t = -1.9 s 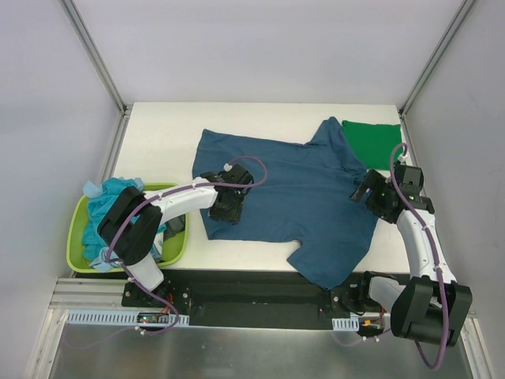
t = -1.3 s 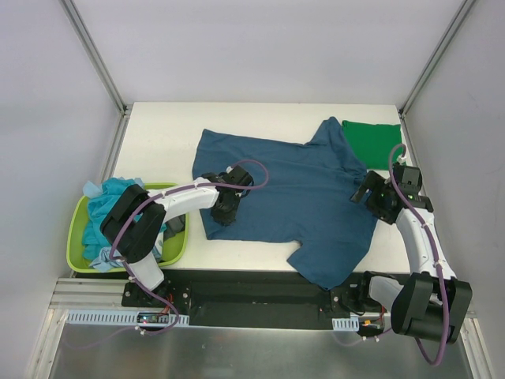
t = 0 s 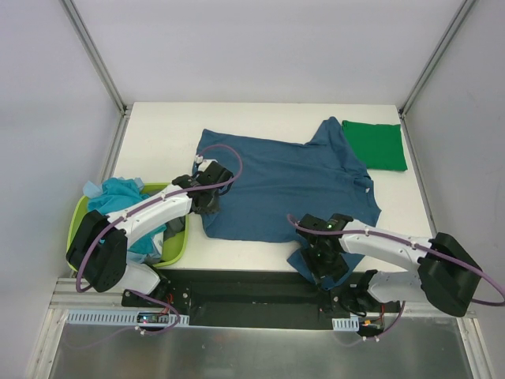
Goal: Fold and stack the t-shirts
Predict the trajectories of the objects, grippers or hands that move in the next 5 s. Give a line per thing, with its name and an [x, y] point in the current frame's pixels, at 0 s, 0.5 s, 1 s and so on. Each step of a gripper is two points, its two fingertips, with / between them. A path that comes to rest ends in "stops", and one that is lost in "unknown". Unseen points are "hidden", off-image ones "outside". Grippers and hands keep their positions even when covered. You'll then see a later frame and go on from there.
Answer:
dark blue t-shirt: [294, 195] [294, 195] [290, 192] [290, 186] [287, 184] [287, 182] [288, 177] [286, 173] stops
robot's left gripper: [208, 209]/[208, 209] [206, 208]/[206, 208] [196, 199]/[196, 199] [192, 184]/[192, 184] [183, 201]/[183, 201] [185, 190]/[186, 190] [190, 171]/[190, 171] [187, 170]/[187, 170] [176, 168]/[199, 155] [201, 169]/[225, 161] [195, 177]/[218, 169]
robot's right gripper: [319, 287]/[334, 281] [328, 286]/[329, 286] [330, 253]/[330, 253] [351, 213]/[351, 213] [360, 221]/[360, 221] [367, 218]/[367, 218] [367, 190]/[367, 190] [354, 161]/[355, 161] [339, 148]/[361, 150] [309, 173]/[331, 181] [294, 133]/[313, 141]

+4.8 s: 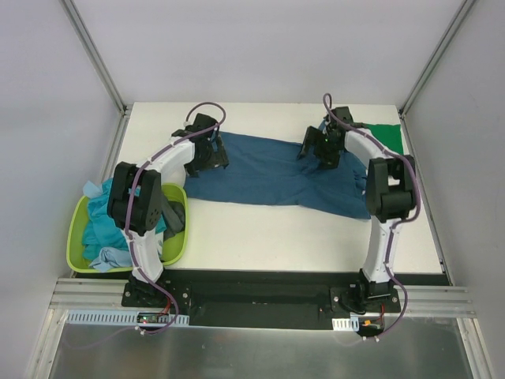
dark blue t-shirt: [286, 171] [287, 171] [290, 174] [300, 195] [306, 211] [305, 215] [310, 216] [325, 220] [328, 221] stops
robot's left gripper: [199, 175]/[223, 167] [196, 177]/[220, 169] [210, 184]/[233, 176] [217, 210]/[241, 204] [208, 243]/[234, 238] [215, 223]/[242, 218] [219, 227]/[246, 225] [214, 225]/[241, 225] [210, 230]/[229, 228] [224, 236]/[226, 236] [222, 236]/[223, 236]
robot's right gripper: [298, 159]/[318, 167] [305, 147]/[327, 155] [322, 190]/[345, 200] [351, 211]/[371, 228] [365, 224]/[386, 243] [340, 197]/[362, 209] [348, 194]/[366, 211] [370, 203]/[386, 223] [374, 206]/[391, 226] [374, 206]/[392, 226] [371, 198]/[394, 214]

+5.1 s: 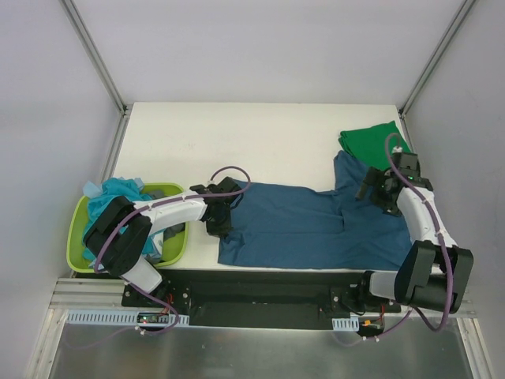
dark blue t-shirt: [331, 223] [331, 223] [331, 223] [329, 220] [326, 221] [323, 221] [321, 223] [320, 223] [320, 223] [314, 225] [312, 225]
robot's left gripper: [222, 236]/[223, 236] [222, 235]/[223, 235] [222, 235]/[222, 235] [218, 234]/[218, 234] [214, 230]/[214, 230] [212, 230]/[212, 230] [209, 229]/[209, 229] [208, 218]/[224, 217] [226, 238]/[251, 237] [216, 238]/[241, 236] [214, 188]/[240, 186]
robot's right gripper: [358, 199]/[383, 211] [341, 221]/[361, 225] [362, 215]/[366, 216] [370, 212]/[370, 213] [353, 209]/[380, 219] [352, 226]/[370, 246] [374, 228]/[387, 253] [368, 213]/[387, 234] [350, 232]/[368, 252] [363, 232]/[379, 254] [352, 190]/[378, 198]

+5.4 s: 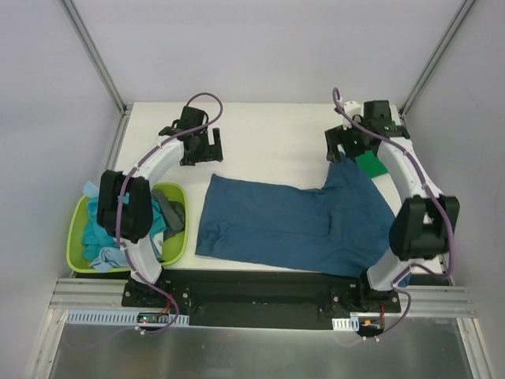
dark blue t-shirt: [312, 225] [312, 225] [312, 225] [312, 225] [312, 225] [312, 226] [309, 229] [304, 231] stops
robot's left gripper: [197, 163]/[222, 160] [210, 173]/[223, 172] [216, 173]/[217, 173] [215, 174]/[215, 174] [214, 176]/[214, 176] [214, 175]/[214, 175] [213, 181]/[213, 181] [209, 185]/[210, 185] [213, 171]/[223, 168] [220, 179]/[220, 179] [215, 176]/[216, 176]
robot's right gripper: [329, 158]/[351, 149] [325, 157]/[341, 145] [328, 165]/[343, 154] [334, 161]/[344, 154] [338, 163]/[339, 162] [341, 164]/[341, 164] [354, 185]/[354, 185] [367, 202]/[367, 202] [361, 208]/[361, 208] stops

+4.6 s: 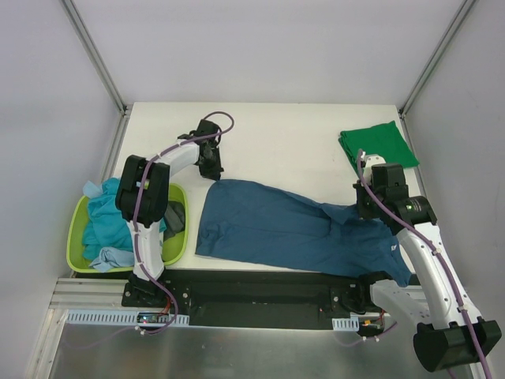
dark blue t-shirt: [302, 232] [303, 235] [304, 238] [304, 240] [304, 242] [302, 239] [294, 229] [274, 212] [266, 199] [270, 197] [270, 197]
robot's left gripper: [220, 179]/[220, 179] [214, 176]/[215, 176] [205, 205]/[205, 205] [201, 212]/[202, 212] [195, 210]/[211, 207] [216, 204]/[242, 203] [211, 232]/[236, 230] [225, 255]/[250, 257] [260, 259]/[285, 268] [237, 254]/[260, 263] [219, 258]/[238, 258]
robot's right gripper: [360, 208]/[360, 208] [364, 209]/[364, 209] [370, 219]/[371, 219] [368, 234]/[369, 234] [351, 253]/[371, 256] [321, 230]/[346, 235] [306, 210]/[330, 216] [254, 153]/[273, 153] [252, 126]/[271, 123] [283, 164]/[306, 158] [286, 254]/[306, 251]

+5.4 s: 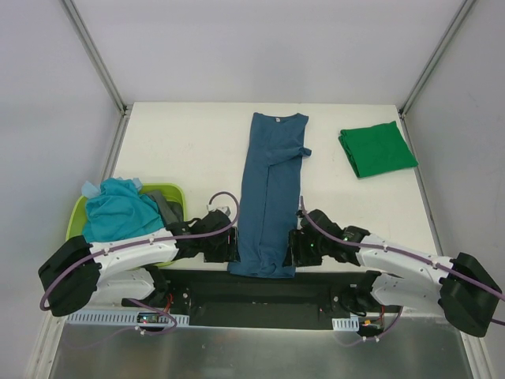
dark blue t-shirt: [270, 197] [269, 200] [270, 193] [272, 179] [273, 170] [273, 169] [273, 168] [273, 168] [273, 168] [274, 178] [275, 193]
robot's left gripper: [225, 260]/[239, 259] [233, 266]/[233, 266] [235, 263]/[235, 263] [245, 198]/[245, 198] [246, 171]/[246, 171] [240, 167]/[247, 166] [222, 184]/[245, 178] [212, 202]/[236, 195] [221, 199]/[243, 192] [241, 206]/[243, 206] [228, 248]/[243, 247]
robot's right gripper: [284, 265]/[296, 265] [287, 272]/[287, 272] [288, 269]/[288, 269] [293, 212]/[293, 212] [294, 182]/[294, 182] [291, 175]/[294, 176] [285, 181]/[298, 185] [247, 168]/[259, 170] [262, 173]/[281, 174] [264, 204]/[283, 205] [279, 233]/[299, 234]

